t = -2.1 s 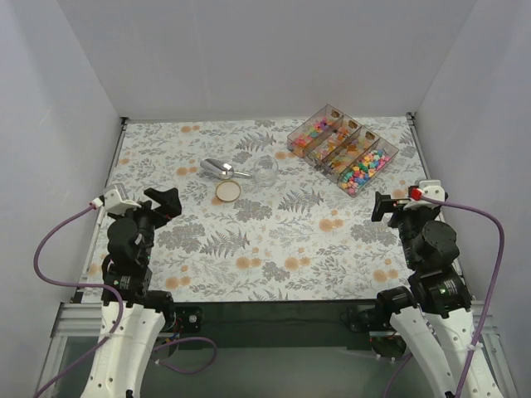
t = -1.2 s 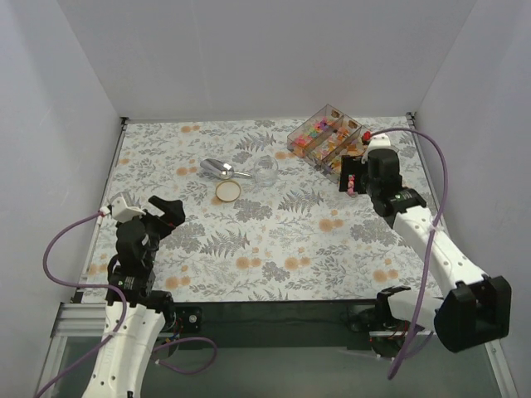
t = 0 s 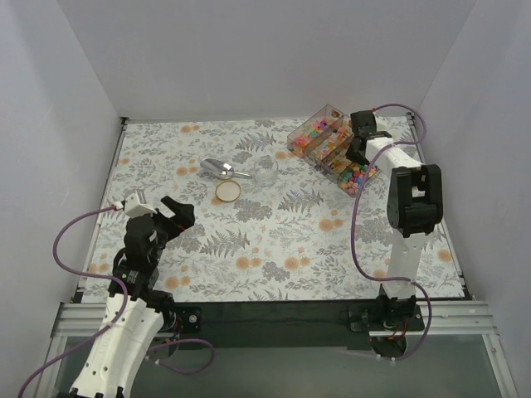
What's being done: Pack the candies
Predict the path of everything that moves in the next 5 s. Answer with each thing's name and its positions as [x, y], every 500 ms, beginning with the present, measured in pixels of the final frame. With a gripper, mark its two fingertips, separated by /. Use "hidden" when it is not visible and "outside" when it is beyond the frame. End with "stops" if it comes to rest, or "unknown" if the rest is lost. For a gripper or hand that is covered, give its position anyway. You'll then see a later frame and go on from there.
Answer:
clear compartment candy box: [343, 150] [336, 171] [328, 202] [323, 209] [316, 207] [309, 202] stops
clear round jar: [265, 170] [265, 170] [265, 170] [265, 170] [264, 169] [262, 166] [258, 161] [258, 161] [257, 159] [256, 157] [269, 224]
robot's left gripper: [168, 218]/[191, 204] [168, 217]/[191, 204] [172, 216]/[195, 205] [176, 217]/[199, 207] [179, 221]/[203, 210] [186, 208]/[211, 196] [213, 166]/[236, 156] [235, 161]/[253, 155] [245, 160]/[247, 160] [237, 154]/[238, 154] [256, 228]/[257, 228]
robot's right gripper: [356, 160]/[358, 161] [357, 176]/[357, 176] [351, 217]/[351, 217] [342, 226]/[342, 226] [336, 223]/[336, 223] [320, 212]/[321, 213] [321, 187]/[345, 196] [335, 206]/[361, 208] [337, 206]/[364, 207] [342, 205]/[369, 205] [340, 203]/[367, 204]

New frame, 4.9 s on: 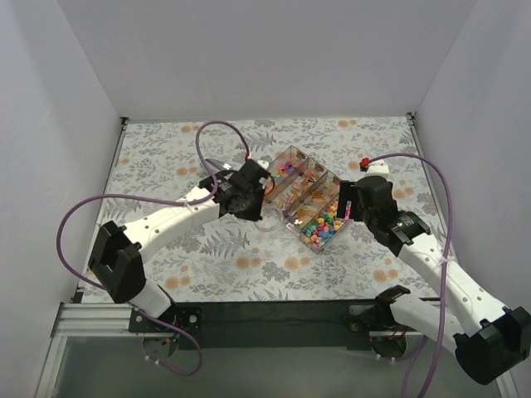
clear round jar: [268, 218] [271, 243] [274, 245] stops
metal scoop: [222, 169] [222, 169] [222, 169] [222, 169] [222, 169] [222, 169] [225, 159] [230, 142] [281, 187] [282, 200] [284, 207]
robot's left gripper: [255, 216]/[256, 217] [257, 239]/[259, 240] [262, 240]/[267, 242] [251, 215]/[272, 215] [198, 170]/[214, 160] [202, 174]/[209, 169] [207, 169]/[208, 168] [216, 134]/[217, 133] [279, 172]/[281, 172] [284, 183]/[285, 184] [288, 189]/[288, 190]
robot's right gripper: [342, 203]/[369, 204] [339, 203]/[365, 204] [338, 207]/[365, 208] [333, 207]/[359, 207] [328, 210]/[353, 207] [330, 209]/[355, 207] [330, 211]/[356, 208] [321, 195]/[346, 189] [297, 167]/[317, 161] [295, 176]/[310, 172] [290, 185]/[296, 184]

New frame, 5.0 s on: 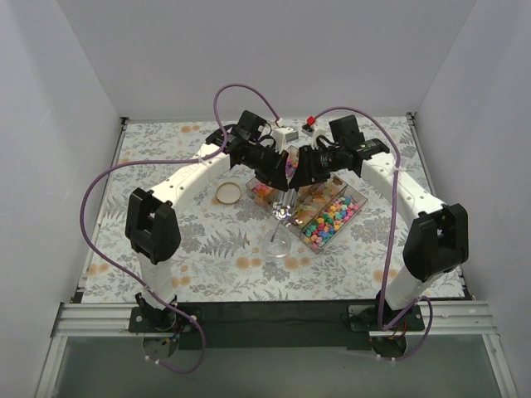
metal scoop: [284, 207] [283, 206] [296, 193] [297, 193] [298, 195] [298, 199] [298, 200] [297, 201] [297, 204] stops
robot's left gripper: [287, 189]/[288, 190] [285, 189]/[287, 191] [267, 173]/[279, 186] [279, 183]/[288, 195] [280, 202]/[288, 212] [283, 209]/[287, 214] [283, 211]/[285, 213] [281, 213]/[284, 217] [283, 215]/[284, 217] [282, 217]/[284, 219] [283, 207]/[288, 212]
robot's right gripper: [289, 185]/[295, 184] [289, 186]/[289, 186] [312, 178]/[312, 178] [312, 183]/[312, 183] [313, 185]/[313, 185] [314, 189]/[314, 189] [313, 191]/[313, 191] [313, 191]/[313, 191] [314, 193]/[314, 193] [314, 197]/[314, 197] [316, 199]/[316, 199]

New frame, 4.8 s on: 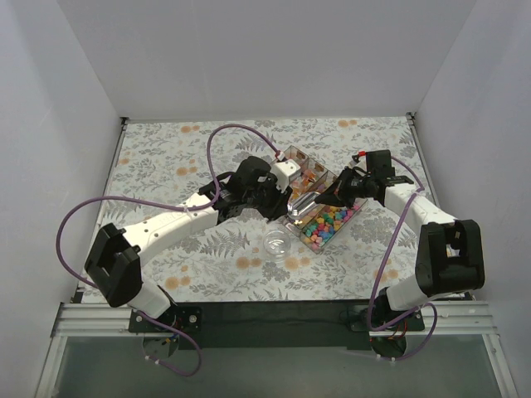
metal scoop: [300, 206] [300, 206] [300, 207] [300, 207] [298, 209] [296, 210] [281, 188] [269, 172] [279, 188] [289, 205] [291, 211]
robot's left gripper: [283, 207]/[288, 212] [280, 212]/[285, 217] [280, 215]/[286, 221] [282, 216]/[286, 220] [282, 220]/[284, 222] [282, 216]/[284, 218] [267, 186]/[269, 188] [257, 179]/[260, 180] [272, 197]/[274, 199] [282, 208]/[284, 210] [284, 217]/[287, 219]
robot's right gripper: [316, 199]/[316, 199] [317, 199]/[317, 199] [317, 199]/[317, 199] [316, 199]/[316, 199] [316, 201]/[316, 201] [315, 203]/[315, 204] [325, 171]/[334, 176] [344, 168]/[360, 169] [345, 173]/[359, 171] [339, 170]/[352, 167] [337, 172]/[349, 170]

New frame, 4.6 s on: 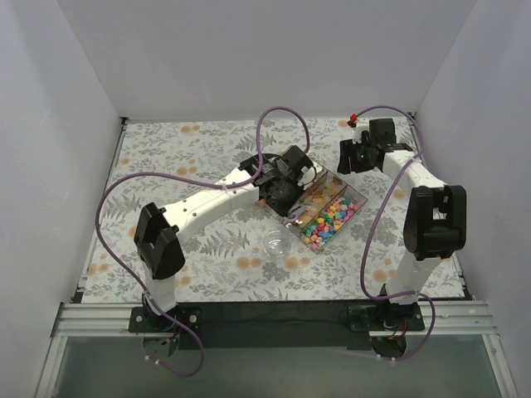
clear compartment candy box: [306, 199] [306, 199] [306, 199] [305, 200] [298, 204] [296, 206] [295, 206] stops
clear round jar: [277, 244] [277, 244] [277, 244] [277, 244] [270, 250] [268, 251] [268, 251] [268, 251] [265, 252] stops
metal scoop: [291, 208] [291, 212] [291, 216] [290, 214] [282, 214] stops
robot's left gripper: [283, 212]/[286, 214] [284, 217]/[287, 219] [285, 215]/[287, 217] [282, 212]/[284, 215] [275, 213]/[277, 215] [268, 213]/[269, 216] [260, 214]/[262, 217] [259, 216]/[261, 218] [263, 221]/[264, 223] stops
robot's right gripper: [339, 170]/[352, 167] [338, 172]/[349, 170] [339, 176]/[339, 176] [342, 178]/[342, 178] [329, 189]/[329, 189] [333, 192]/[339, 191] [326, 195]/[334, 192] [324, 197]/[328, 196] stops

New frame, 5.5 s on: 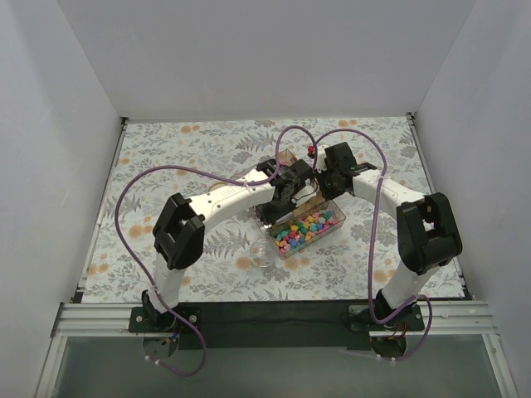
metal scoop: [280, 216] [285, 212] [292, 207] [293, 206] [293, 206] [295, 204] [298, 201] [288, 203] [279, 204] [278, 209] [278, 211]
robot's left gripper: [264, 220]/[265, 223] [271, 222]/[272, 225] [275, 219]/[277, 221] [279, 216]/[280, 218] [278, 216]/[280, 218] [283, 213]/[285, 215] [284, 208]/[286, 210] [276, 208]/[278, 210] [263, 211]/[265, 213] [263, 215]/[265, 217] [264, 219]/[266, 221]

